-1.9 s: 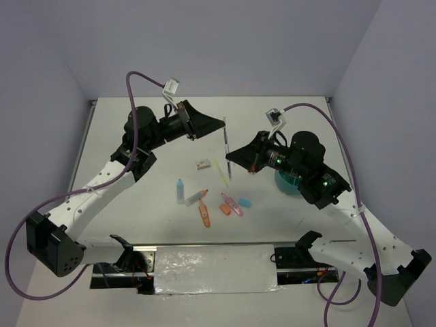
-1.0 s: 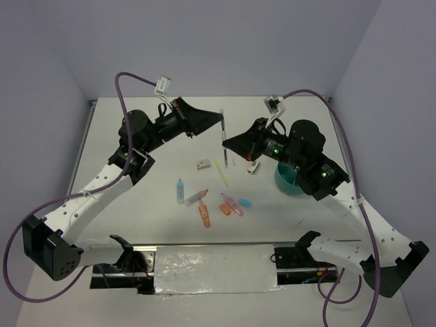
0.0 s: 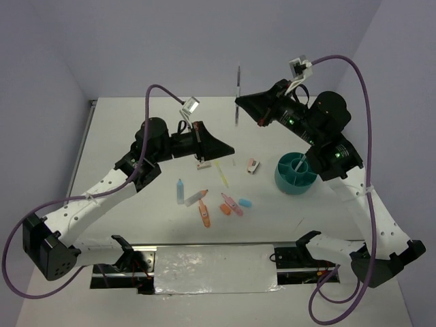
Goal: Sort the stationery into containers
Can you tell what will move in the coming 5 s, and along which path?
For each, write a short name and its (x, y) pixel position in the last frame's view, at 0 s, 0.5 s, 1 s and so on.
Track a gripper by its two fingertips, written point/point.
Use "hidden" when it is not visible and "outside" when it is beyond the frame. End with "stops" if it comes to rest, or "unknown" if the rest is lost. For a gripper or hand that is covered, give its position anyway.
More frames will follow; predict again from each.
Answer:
dark pen with clear barrel: (238, 96) (234, 111) (225, 130) (221, 130) (220, 128) (218, 127) (215, 129) (219, 131) (224, 135) (224, 136) (281, 153)
robot's left gripper: (233, 149)/(233, 149) (211, 119)/(219, 122) (216, 100)/(222, 103) (220, 105)/(223, 107) (221, 108)/(222, 109) (221, 105)/(222, 106) (216, 110)/(218, 111) (224, 112)/(225, 112) (230, 113)/(231, 114) (226, 113)/(233, 119) (159, 118)/(182, 111)
robot's right gripper: (238, 98)/(238, 98) (235, 111)/(235, 111) (223, 136)/(223, 136) (221, 135)/(221, 135) (220, 131)/(220, 131) (219, 126)/(219, 126) (216, 129)/(216, 129) (218, 136)/(219, 134) (214, 134)/(218, 128) (212, 132)/(212, 131) (278, 141)/(279, 141)

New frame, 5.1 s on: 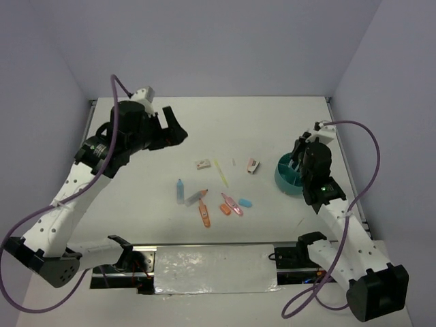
thin yellow highlighter pen: (221, 173) (221, 173) (221, 173) (221, 173) (221, 173) (221, 173) (225, 165) (266, 148) (302, 156) (300, 166) (297, 169)
robot's left gripper: (163, 137)/(186, 133) (170, 160)/(190, 159) (174, 159)/(194, 158) (167, 165)/(189, 160) (158, 169)/(181, 161) (158, 175)/(180, 169) (159, 176)/(182, 171) (192, 156)/(209, 152) (220, 157)/(235, 156) (224, 164)/(237, 163) (226, 162)/(234, 162)
robot's right gripper: (297, 141)/(299, 141) (311, 141)/(313, 142) (302, 144)/(315, 150) (273, 126)/(288, 127) (212, 164)/(220, 161) (213, 168)/(221, 166) (220, 172)/(220, 172) (278, 121)/(278, 121) (302, 163)/(302, 163) (301, 166)/(301, 166) (298, 166)/(298, 166)

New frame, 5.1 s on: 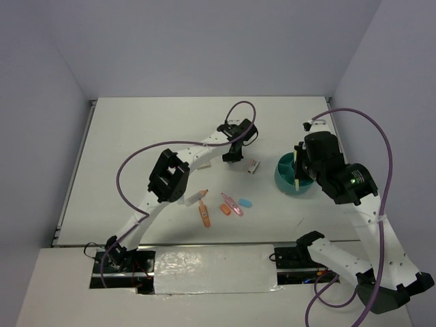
thin yellow highlighter pen: (296, 169) (278, 171) (240, 180) (222, 172) (212, 168) (213, 166) (211, 166) (209, 166) (208, 164) (205, 156) (202, 149)
small clear pen cap: (234, 162) (228, 151) (215, 123) (211, 130) (206, 135) (206, 135) (203, 134) (202, 133) (202, 133) (200, 129) (198, 125)
robot's left gripper: (227, 162)/(232, 161) (227, 165)/(228, 165) (215, 121)/(216, 121) (206, 127)/(207, 128) (205, 133)/(206, 133) (205, 133)/(206, 133) (203, 132)/(204, 132) (202, 131)/(203, 131) (202, 131)/(203, 131) (203, 130)/(203, 130) (198, 124)/(199, 124)
robot's right gripper: (297, 166)/(297, 166) (282, 167)/(282, 167) (239, 179)/(239, 179) (216, 172)/(216, 172) (212, 168)/(212, 168) (212, 165)/(212, 165) (211, 165)/(211, 165) (209, 166)/(209, 166) (208, 163)/(208, 163) (206, 156)/(206, 156) (202, 147)/(202, 147)

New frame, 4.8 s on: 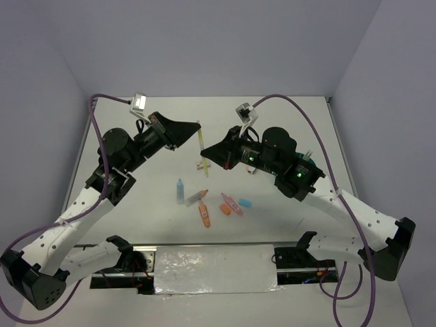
thin yellow highlighter pen: (203, 151) (202, 147) (200, 146) (243, 141) (282, 139) (309, 149) (300, 157) (295, 160) stops
small clear pen cap: (199, 126) (198, 123) (194, 125) (244, 121) (289, 122) (319, 135) hidden (296, 151) stops
robot's left gripper: (199, 126)/(200, 126) (199, 124)/(200, 124) (195, 126)/(196, 126) (200, 114)/(213, 118) (179, 129)/(197, 129) (181, 158)/(198, 159) (182, 163)/(200, 165) (183, 162)/(203, 162) (186, 163)/(207, 160) (190, 160)/(211, 157) (198, 166)/(209, 165)
robot's right gripper: (203, 149)/(203, 149) (202, 145)/(202, 145) (200, 146)/(200, 146) (214, 144)/(214, 144) (294, 137)/(294, 137) (310, 151)/(310, 151) (299, 153)/(309, 157) (295, 133)/(318, 138) (286, 154)/(309, 157) (285, 164)/(307, 166) (279, 165)/(301, 166)

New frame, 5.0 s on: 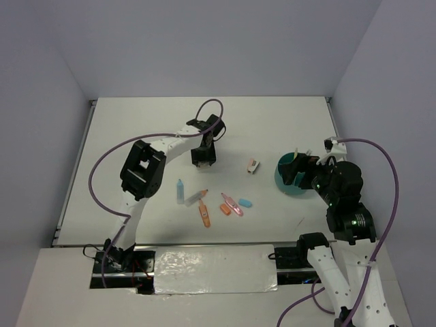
small white staple box: (203, 164) (242, 155) (262, 158) (273, 159) (294, 156) (319, 156) (317, 164) hidden hidden hidden hidden
robot's left gripper: (198, 165)/(208, 164) (236, 156)/(248, 150) (257, 163)/(268, 154) (259, 167)/(271, 156) (193, 165)/(212, 151) (170, 198)/(192, 194) (174, 191)/(196, 189) (178, 180)/(199, 179) (183, 175)/(204, 174) (217, 162)/(237, 169) (243, 160)/(260, 168)
robot's right gripper: (280, 165)/(302, 166) (258, 173)/(273, 175) (257, 163)/(272, 166) (261, 159)/(263, 160) (290, 150)/(293, 150) (323, 150)/(326, 150) (316, 161)/(318, 162) (311, 160)/(317, 162) (312, 154)/(322, 158) (301, 142)/(323, 149) (291, 163)/(312, 171)

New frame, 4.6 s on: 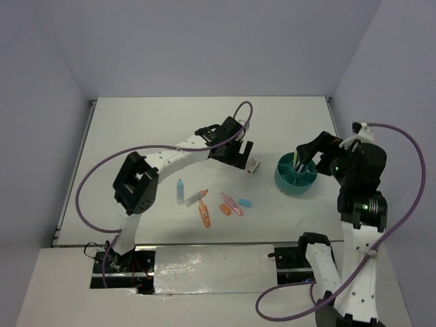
pink and white mini stapler: (253, 166) (253, 163) (253, 160) (253, 158) (253, 166) (251, 167) (258, 155) (278, 142) (284, 145) (288, 155) (288, 162)
robot's left gripper: (224, 160)/(244, 167) (243, 161)/(259, 168) (240, 170)/(246, 174) (255, 151)/(259, 158) (255, 161)/(258, 168) (254, 163)/(256, 169) (233, 142)/(252, 155) (172, 140)/(197, 143) (165, 153)/(190, 157) (164, 154)/(188, 159) (167, 155)/(191, 160)
robot's right gripper: (299, 146)/(321, 154) (290, 163)/(311, 171) (286, 155)/(307, 161) (260, 153)/(274, 162) (254, 157)/(262, 164) (251, 161)/(255, 164) (257, 148)/(262, 151) (279, 136)/(285, 140) (283, 139)/(290, 142) (288, 149)/(295, 152) (286, 151)/(299, 157)

